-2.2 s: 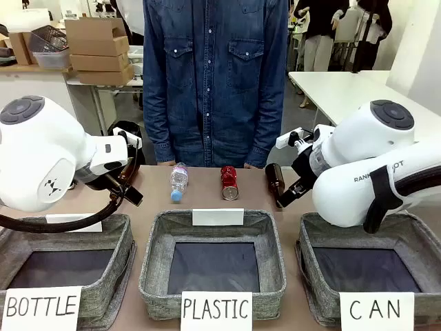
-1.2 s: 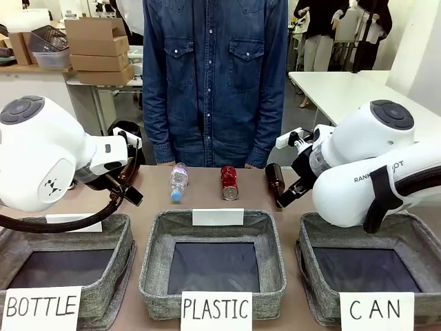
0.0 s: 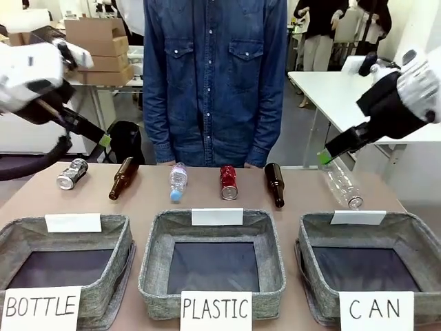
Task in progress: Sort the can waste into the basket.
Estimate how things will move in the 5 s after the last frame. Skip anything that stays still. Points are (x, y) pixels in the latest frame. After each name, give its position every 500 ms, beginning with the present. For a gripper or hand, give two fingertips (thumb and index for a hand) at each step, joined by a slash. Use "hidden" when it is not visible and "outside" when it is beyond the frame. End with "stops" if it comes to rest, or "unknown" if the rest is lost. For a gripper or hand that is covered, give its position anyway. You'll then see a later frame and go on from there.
brown glass bottle: (125, 177) (125, 177) (125, 177) (125, 177) (125, 177) (152, 128) (189, 41) (171, 56) (125, 151) (79, 247) (62, 264)
hand on the left: (176, 174)/(170, 185) (176, 174)/(170, 185) (167, 174)/(159, 183) (152, 174)/(139, 179) (141, 173)/(124, 175) (157, 121)/(152, 130) (180, 34)/(189, 42) (165, 48)/(168, 48) (128, 132)/(131, 145) (91, 216)/(94, 242) (126, 187)/(128, 204)
robot's left gripper: (105, 142)/(79, 125) (59, 111)/(56, 124) (38, 92)/(48, 122) (38, 92)/(48, 122) (35, 85)/(47, 118) (37, 121)/(20, 138) (34, 132)/(7, 141) (54, 138)/(31, 147) outside outside outside
robot's right gripper: (350, 149)/(323, 159) (394, 133)/(395, 107) (400, 112)/(419, 72) (417, 115)/(437, 74) stops

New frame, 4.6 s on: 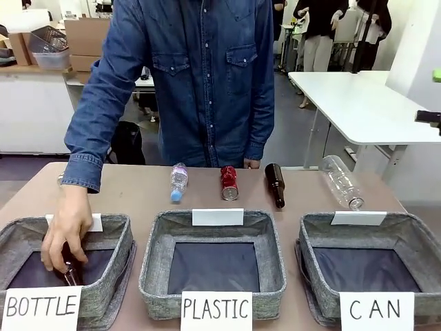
black and silver can: (73, 174) (73, 174) (73, 174) (73, 174) (73, 174) (73, 174) (72, 174) (63, 160) (53, 144) (20, 152) (3, 161)
brown glass bottle: (70, 266) (60, 264) (48, 266) (44, 267) (49, 266) stops
dark brown glass bottle: (276, 184) (276, 184) (276, 184) (276, 184) (276, 184) (276, 184) (276, 184) (254, 134) (229, 73) (215, 50) (190, 43)
hand on the left: (84, 233)/(86, 261) (137, 175)/(138, 190) (164, 157)/(162, 165) (161, 173)/(156, 183) (163, 173)/(158, 183) (168, 173)/(162, 184) (176, 174)/(170, 185) (181, 161)/(177, 171) (188, 145)/(186, 154) (208, 82)/(207, 99) (198, 30)/(194, 48)
hand on the right: (245, 172)/(249, 183) (244, 175)/(248, 186) (242, 175)/(246, 186) (238, 173)/(243, 184) (241, 171)/(247, 181) (251, 174)/(262, 181) (264, 182)/(282, 184) (250, 135)/(252, 138) (234, 78)/(217, 80) (224, 59)/(203, 68) (231, 100)/(216, 106)
robot's left gripper: outside outside outside (67, 153)/(46, 151) (84, 170)/(61, 167) (85, 178)/(65, 176) (83, 175)/(69, 174) (80, 174)/(71, 173) (73, 154)/(64, 154) (22, 142)/(23, 141) outside/(2, 169)

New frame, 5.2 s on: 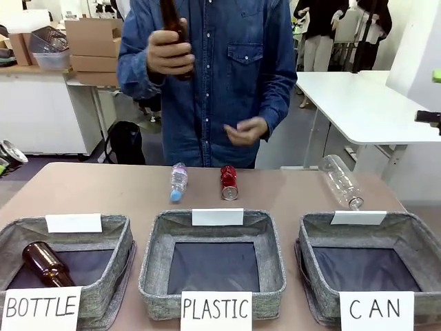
black and silver can: (4, 160) hidden hidden hidden (153, 163) (249, 163) (365, 205) (354, 249) (367, 228) (379, 272) (385, 276)
brown glass bottle: (49, 265) (49, 265) (44, 267) (40, 268) stops
small plastic bottle with blue cap: (178, 182) (178, 182) (178, 182) (178, 182) (178, 182) (178, 182) hidden (178, 182) hidden (187, 166) (222, 41)
dark brown glass bottle: (176, 38) (84, 190) (79, 226) (73, 262) stops
hand on the left: (184, 21)/(178, 36) (98, 183)/(72, 205) (102, 187)/(80, 200) (105, 190)/(88, 195) outside outside outside (170, 172)/(165, 183) (185, 158)/(172, 165) (198, 159)/(180, 163) (208, 39)/(217, 43)
hand on the right: (238, 126)/(225, 126) (260, 168)/(264, 174) (257, 169)/(261, 176) (254, 170)/(258, 179) (246, 172)/(251, 183) outside outside outside outside outside outside
robot's left gripper: (0, 172)/(6, 166) outside outside outside (66, 161)/(81, 147) (265, 172)/(271, 157) (377, 217)/(377, 198) (367, 263)/(368, 247) (381, 243)/(380, 226) (371, 249)/(371, 221) (362, 238)/(361, 205)
robot's right gripper: (415, 116)/(434, 76) (415, 116)/(434, 76) (415, 116)/(434, 76) (415, 116)/(434, 76) (417, 116)/(436, 76) outside outside outside stops

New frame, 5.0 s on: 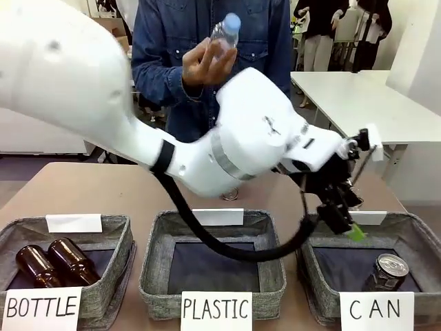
small plastic bottle with blue cap: (222, 41) (217, 37) (209, 110) (197, 233) (194, 267) (190, 265) stops
hand on the left: (208, 39)/(217, 43) (203, 37)/(212, 38) (200, 98)/(209, 105) (200, 201)/(208, 222) (201, 221)/(208, 251) (187, 160)/(188, 170) (174, 158)/(172, 166) (162, 171)/(157, 181) outside outside (174, 176)/(169, 186)
hand on the right: outside (256, 173)/(260, 183) (257, 171)/(261, 180) (259, 168)/(263, 175) (258, 167)/(262, 175) (249, 173)/(253, 184) (244, 174)/(248, 185) (240, 174)/(244, 185) (275, 159)/(285, 173) (311, 148)/(327, 164) (314, 170)/(332, 176)
robot's left gripper: (362, 238)/(361, 205) (228, 229)/(243, 205) (78, 179)/(87, 167) (2, 126)/(8, 146) (11, 97)/(23, 129) (9, 103)/(19, 133) stops
robot's right gripper: outside outside outside outside (344, 144)/(348, 110) (364, 148)/(374, 113) (363, 149)/(372, 114) (363, 149)/(372, 114) (274, 160)/(256, 135) (247, 161)/(222, 140) (318, 177)/(294, 161)

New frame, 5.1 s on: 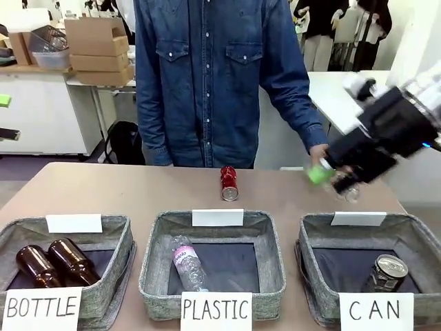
small plastic bottle with blue cap: (189, 265) (189, 265) (189, 265) (188, 265) (184, 266) (179, 267) stops
large clear plastic bottle: (333, 179) (259, 105) (227, 70) (229, 146) (225, 226) (224, 259) stops
hand on the left: (174, 176)/(169, 186) (175, 176)/(169, 186) (172, 174)/(167, 185) (170, 174)/(165, 185) (170, 173)/(165, 184) (168, 174)/(163, 185) (165, 175)/(160, 185) (162, 175)/(157, 185) (162, 174)/(156, 185) (168, 175)/(163, 185) (174, 176)/(168, 186)
hand on the right: (314, 174)/(333, 179) (255, 92)/(246, 126) (233, 66)/(211, 97) (230, 128)/(223, 164) (221, 202)/(226, 224) (227, 175)/(240, 194) (237, 149)/(249, 166) (242, 168)/(248, 179) (244, 168)/(250, 178) (251, 170)/(256, 181) outside
robot's right gripper: (336, 189)/(313, 176) (409, 210)/(388, 202) (404, 209)/(383, 201) (356, 175)/(333, 166) (394, 194)/(379, 183) (387, 192)/(370, 183) (312, 163)/(287, 154) (241, 165)/(213, 158) (250, 158)/(221, 150) (250, 167)/(222, 159) (244, 181)/(218, 177)

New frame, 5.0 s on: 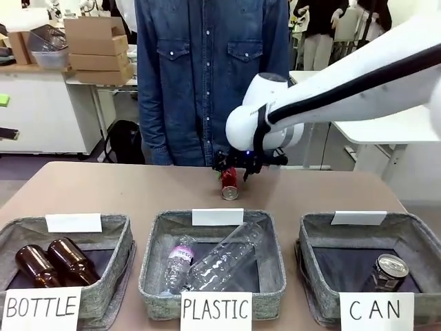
dented red can: (229, 183) (229, 183) (229, 183) (229, 183) (228, 183) (255, 170) (308, 199) (361, 228) (358, 247) (356, 266) (358, 265)
robot's right gripper: (244, 181)/(218, 177) (234, 180)/(209, 177) (227, 184)/(219, 184) (227, 185)/(222, 184) (230, 185)/(219, 184) (257, 174)/(245, 174) (323, 210)/(315, 212) (356, 232)/(350, 234) (350, 223)/(337, 223) (352, 222)/(336, 221) (345, 218)/(328, 214)

